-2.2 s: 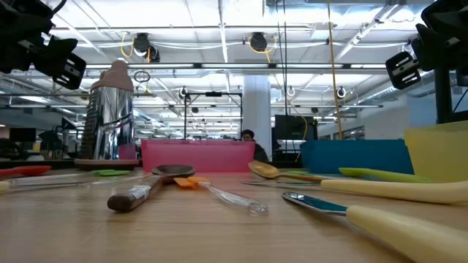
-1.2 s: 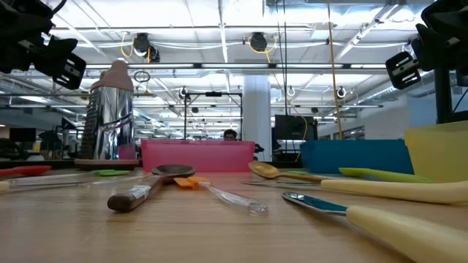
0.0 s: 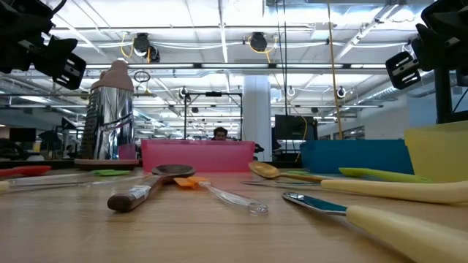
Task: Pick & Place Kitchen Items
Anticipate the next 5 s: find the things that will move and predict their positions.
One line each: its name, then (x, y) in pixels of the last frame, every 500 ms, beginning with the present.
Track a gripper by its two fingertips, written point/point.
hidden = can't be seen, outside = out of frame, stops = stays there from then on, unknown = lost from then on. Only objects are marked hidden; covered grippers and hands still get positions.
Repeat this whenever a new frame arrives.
robot's left gripper: (72, 40)/(45, 22) (73, 40)/(45, 22) (73, 41)/(45, 22) (73, 41)/(45, 22) (80, 25)/(55, 6) (108, 35)/(98, 21) (131, 34)/(126, 20) (146, 52)/(147, 37) (87, 95)/(96, 75) outside outside
robot's right gripper: (438, 41)/(426, 48) (438, 41)/(426, 48) (437, 41)/(426, 48) (397, 19)/(390, 24) outside/(385, 2) (367, 35)/(360, 44) (353, 32)/(346, 43) (349, 42)/(342, 54) (350, 42)/(343, 54) (350, 43)/(343, 54) (350, 53)/(343, 63)

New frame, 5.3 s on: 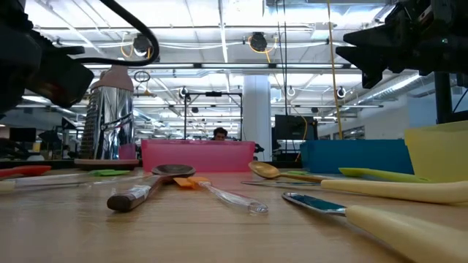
cream-handled knife 1: (25, 186) (16, 182) (82, 111) (161, 91) (193, 74) (190, 120) hidden hidden hidden hidden hidden
dark wooden spoon: (151, 187) (139, 186) stops
robot's left gripper: outside outside (101, 114)/(104, 112) (168, 91)/(171, 90) (197, 73)/(198, 73) (195, 120)/(196, 120) (185, 160)/(186, 161) (184, 163)/(185, 164) (189, 164)/(190, 166) (192, 163)/(195, 167) (194, 117)/(199, 119)

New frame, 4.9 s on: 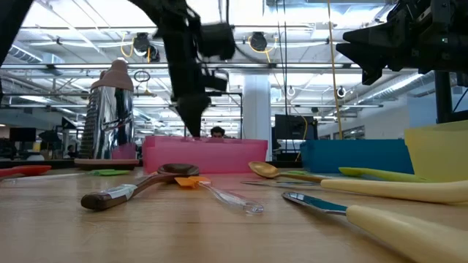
cream-handled knife 2: (367, 189) (367, 189) (367, 189) (367, 189) (367, 189) (367, 189) (367, 189) (366, 189) (358, 188) (350, 187) (348, 185)
robot's left gripper: (194, 132)/(197, 136) (181, 76)/(187, 68) (120, 84)/(125, 82) (87, 133)/(95, 134) (127, 140)/(138, 134) (165, 121)/(176, 108) (169, 120)/(178, 109) stops
robot's right gripper: (349, 54)/(343, 62) (349, 61)/(343, 68) (349, 62)/(343, 70) (349, 62)/(343, 70) (349, 62)/(343, 70) (349, 62)/(343, 70) (351, 33)/(341, 43) (307, 22)/(299, 38) (362, 112)/(352, 131) (357, 187)/(351, 190) (334, 164)/(331, 165)

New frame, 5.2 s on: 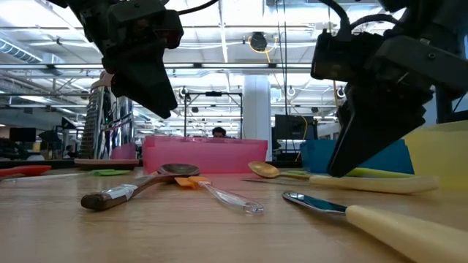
cream-handled knife 2: (348, 183) (345, 182) (345, 182) (345, 182) (325, 161) (272, 82) (237, 72) (226, 116) (224, 138) hidden hidden
pink plastic bin: (205, 156) (205, 156) (205, 156) (205, 156) (205, 156) (205, 156) (205, 156) (205, 156) (206, 156) (214, 156) (221, 156)
robot's left gripper: (171, 116)/(177, 108) (164, 113)/(170, 102) (162, 110)/(167, 98) (162, 110)/(167, 99) (162, 110)/(167, 99) (165, 108)/(167, 99) (171, 110)/(173, 102) (182, 107)/(185, 99) stops
robot's right gripper: (340, 184)/(337, 183) (329, 173)/(324, 169) (327, 186)/(325, 181) (344, 201)/(343, 198) (316, 162)/(316, 162) (261, 80)/(262, 80) (230, 63)/(231, 63) (221, 116)/(223, 116) (229, 141)/(231, 141) (238, 155)/(239, 155) (241, 159)/(243, 159)

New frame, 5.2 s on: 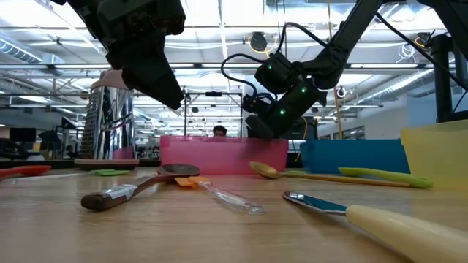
robot's left gripper: (182, 107)/(184, 100) (182, 107)/(184, 99) (181, 107)/(184, 99) (181, 106)/(183, 98) (175, 102)/(175, 93) (175, 100)/(174, 90) (180, 95)/(180, 84) (198, 63)/(198, 43) (200, 59)/(201, 38) (206, 64)/(207, 48) (211, 69)/(212, 56)
robot's right gripper: (241, 159)/(243, 159) (240, 159)/(243, 159) (228, 146)/(233, 146) (218, 109)/(221, 110) (221, 62)/(220, 68) (262, 47)/(247, 58) outside outside outside outside (340, 4)/(344, 72)

